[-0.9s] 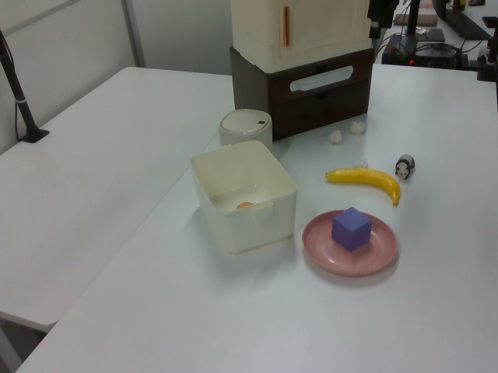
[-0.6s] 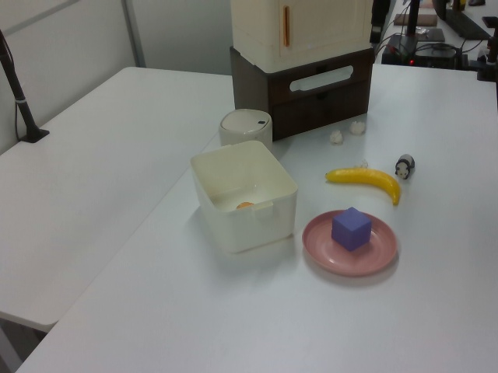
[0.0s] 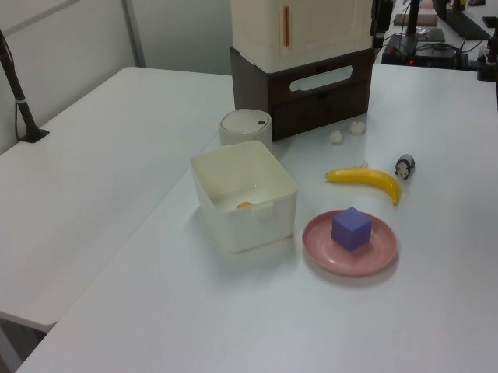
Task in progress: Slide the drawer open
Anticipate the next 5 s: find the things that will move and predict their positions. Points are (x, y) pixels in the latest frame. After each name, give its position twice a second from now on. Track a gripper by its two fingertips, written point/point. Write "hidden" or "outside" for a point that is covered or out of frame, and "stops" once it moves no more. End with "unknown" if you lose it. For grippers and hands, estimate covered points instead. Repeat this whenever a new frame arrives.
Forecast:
brown drawer with white handle: (320, 77) (320, 77) (320, 77) (320, 77) (320, 77) (320, 77) (320, 77) (322, 79) (327, 84) (331, 88) (334, 90)
gripper: (374, 35)/(377, 47) (361, 35)/(368, 48) (348, 42)/(357, 57) (334, 65)/(343, 82) (333, 64)/(340, 82) (333, 73)/(343, 92) (332, 79)/(342, 98) (328, 86)/(337, 105) (340, 91)/(349, 109) (348, 96)/(358, 112) (355, 96)/(364, 112)

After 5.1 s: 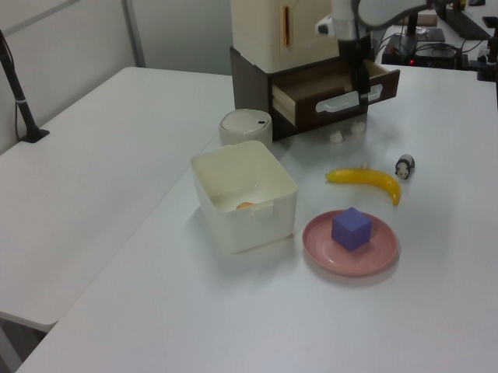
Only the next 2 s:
gripper: (357, 88)/(364, 105) (382, 32)/(376, 49) (404, 14)/(388, 24) (399, 21)/(378, 30) (394, 25)/(376, 35)

